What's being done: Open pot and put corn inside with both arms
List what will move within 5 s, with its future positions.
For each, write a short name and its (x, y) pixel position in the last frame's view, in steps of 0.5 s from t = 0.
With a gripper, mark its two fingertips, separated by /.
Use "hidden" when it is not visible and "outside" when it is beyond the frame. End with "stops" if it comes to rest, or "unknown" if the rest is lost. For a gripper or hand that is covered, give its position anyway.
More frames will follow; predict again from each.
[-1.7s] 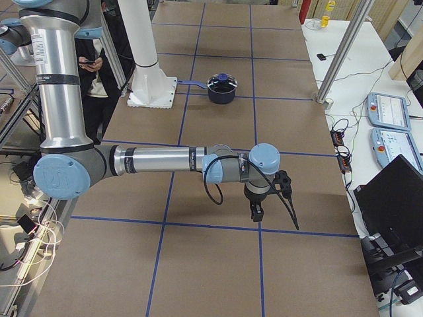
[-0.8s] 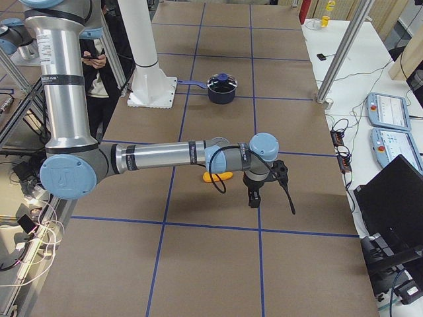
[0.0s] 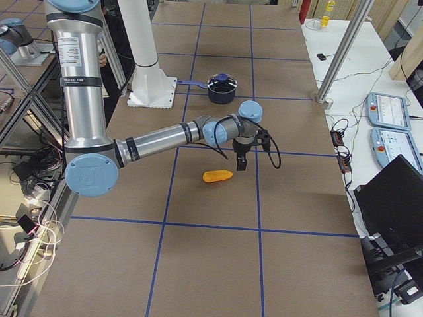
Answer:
yellow corn cob: (217, 176) (217, 176) (217, 176) (217, 176) (217, 176) (219, 174) (220, 171) (229, 161) (242, 148) (243, 146) (245, 144)
robot's left gripper: outside outside (243, 3)/(248, 7) (242, 10)/(247, 15) (241, 16)/(247, 22) (242, 17)/(248, 24) (242, 21)/(248, 28) (241, 34)/(246, 41) (236, 46)/(241, 54) (234, 59)/(237, 68) (232, 72)/(234, 81)
robot's right gripper: (237, 153)/(239, 171) (227, 156)/(229, 172) (223, 162)/(226, 179) (220, 164)/(223, 179) (219, 168)/(221, 181) (218, 172)/(219, 179) (220, 168)/(221, 175) (234, 154)/(234, 161) (244, 143)/(244, 150) (246, 140)/(247, 147) (246, 140)/(247, 147)

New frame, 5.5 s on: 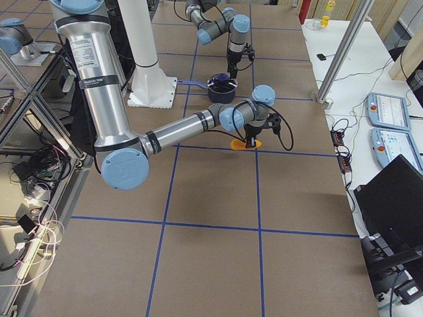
yellow corn cob: (245, 144) (245, 144) (245, 144) (246, 144) (246, 144) (247, 144) (247, 143) (251, 133) (255, 122) (252, 104) (243, 93)
glass lid with blue knob: (222, 82) (222, 82) (222, 82) (222, 82) (222, 82) (222, 82) (221, 81) (219, 72) (216, 63) (219, 49) hidden
robot's left gripper: (229, 74)/(231, 83) (228, 74)/(230, 83) (227, 74)/(229, 84) (224, 75)/(226, 85) (223, 75)/(225, 84) (223, 75)/(225, 83) (223, 76)/(224, 83) (220, 71)/(222, 78) (218, 57)/(218, 63) (220, 43)/(220, 49) (228, 34)/(226, 40)
robot's right gripper: (247, 140)/(248, 147) (247, 141)/(248, 147) (246, 141)/(247, 147) (247, 140)/(248, 147) (247, 140)/(248, 147) (248, 140)/(248, 147) (248, 140)/(248, 147) (251, 135)/(251, 142) (256, 118)/(256, 124) (254, 101)/(254, 107) (247, 83)/(246, 88)

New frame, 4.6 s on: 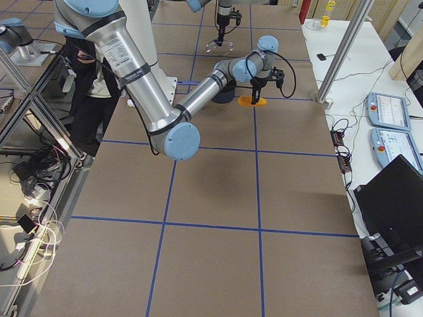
yellow corn cob: (252, 101) (241, 91) (231, 82) (225, 79) (222, 82) (221, 84) (221, 86) (221, 88) hidden (221, 88) (221, 88)
glass lid with blue knob: (219, 47) hidden hidden hidden (233, 37) hidden hidden hidden (231, 40) stops
robot's left gripper: (221, 42)/(220, 47) (229, 34)/(227, 39) (235, 36)/(233, 40) (235, 34)/(234, 38) (234, 33)/(232, 37) (234, 32)/(232, 37) (233, 32)/(231, 37) (232, 33)/(230, 37) (234, 35)/(232, 39) stops
robot's right gripper: (253, 98)/(253, 104) (246, 81)/(245, 86) (234, 75)/(233, 80) (224, 77)/(224, 82) (222, 80)/(222, 84) (224, 79)/(224, 84) (230, 72)/(230, 83) (243, 71)/(243, 82) (260, 90)/(263, 105) (268, 123)/(274, 140) (268, 150)/(274, 170)

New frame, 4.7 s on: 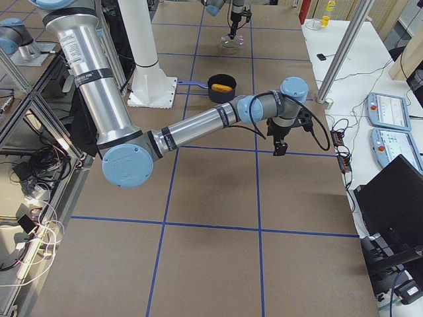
robot's left gripper: (234, 36)/(232, 40) (235, 37)/(233, 41) (234, 37)/(232, 42) (235, 38)/(233, 43) (236, 38)/(234, 43) (236, 38)/(234, 43) (242, 27)/(240, 33) (247, 8)/(244, 13) outside/(244, 3) outside outside
robot's right gripper: (269, 135)/(275, 154) (266, 158)/(271, 179) (261, 166)/(266, 187) stops

